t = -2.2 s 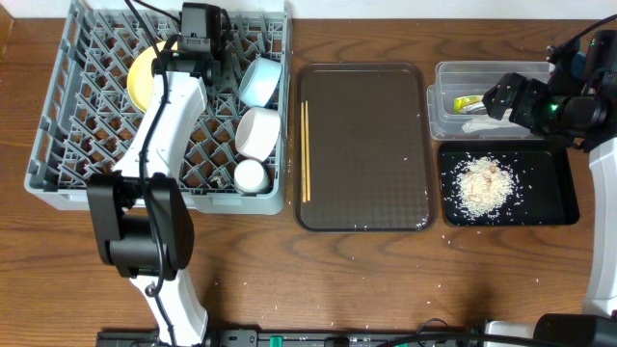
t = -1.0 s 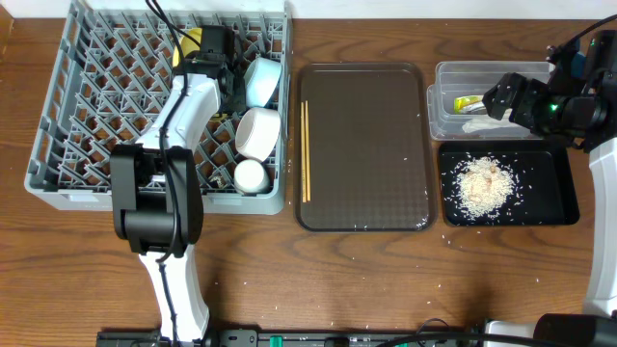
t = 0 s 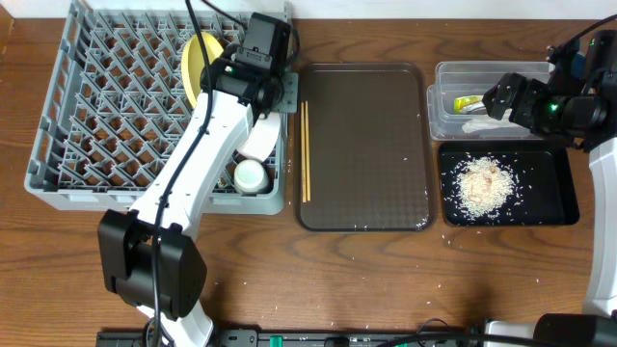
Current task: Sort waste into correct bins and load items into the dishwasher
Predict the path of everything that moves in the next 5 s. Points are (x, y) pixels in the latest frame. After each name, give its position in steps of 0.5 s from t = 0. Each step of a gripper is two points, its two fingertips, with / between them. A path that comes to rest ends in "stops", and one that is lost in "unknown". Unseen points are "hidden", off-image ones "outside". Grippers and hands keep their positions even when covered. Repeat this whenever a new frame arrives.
wooden chopstick: (308, 151) (308, 151) (308, 151) (308, 151) (311, 151) (322, 157) (297, 153) (261, 145) (226, 138) stops
robot's left gripper: (275, 95)/(280, 95) (312, 129)/(331, 129) (306, 148)/(327, 149) (306, 145)/(327, 146) (309, 147)/(328, 148) (326, 154)/(328, 154) (318, 124)/(320, 124) (221, 100)/(223, 100) (203, 110)/(221, 112) (275, 111)/(294, 112) (297, 144)/(316, 146)

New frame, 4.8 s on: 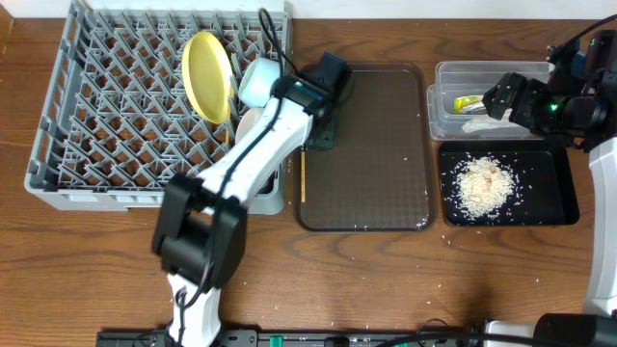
wooden chopstick: (303, 152) (303, 152) (303, 152) (314, 157) (329, 165) (288, 147) (223, 112) (226, 136) stops
robot's left gripper: (297, 135)/(314, 137) (300, 143)/(320, 145) (302, 146)/(321, 149) (304, 148)/(322, 149) (331, 163)/(332, 163) (286, 99)/(288, 99) (221, 96)/(223, 96) (198, 106)/(222, 107) (152, 133)/(207, 126) (114, 165)/(179, 153) (112, 194)/(163, 175)

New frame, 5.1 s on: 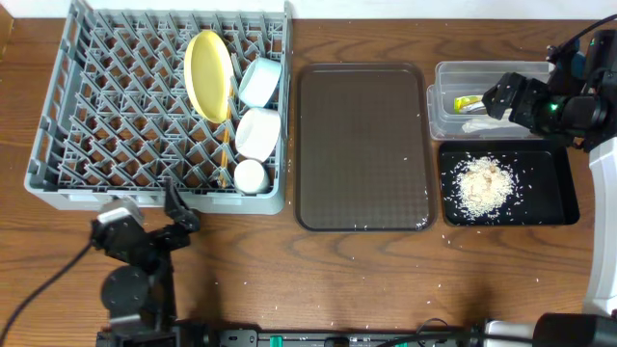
robot's right gripper: (485, 98)/(532, 118) (485, 98)/(532, 118) (485, 98)/(532, 118) (487, 99)/(535, 119) (496, 85)/(558, 88) (492, 146)/(558, 144) (466, 188)/(524, 184) (454, 198)/(508, 195) stops

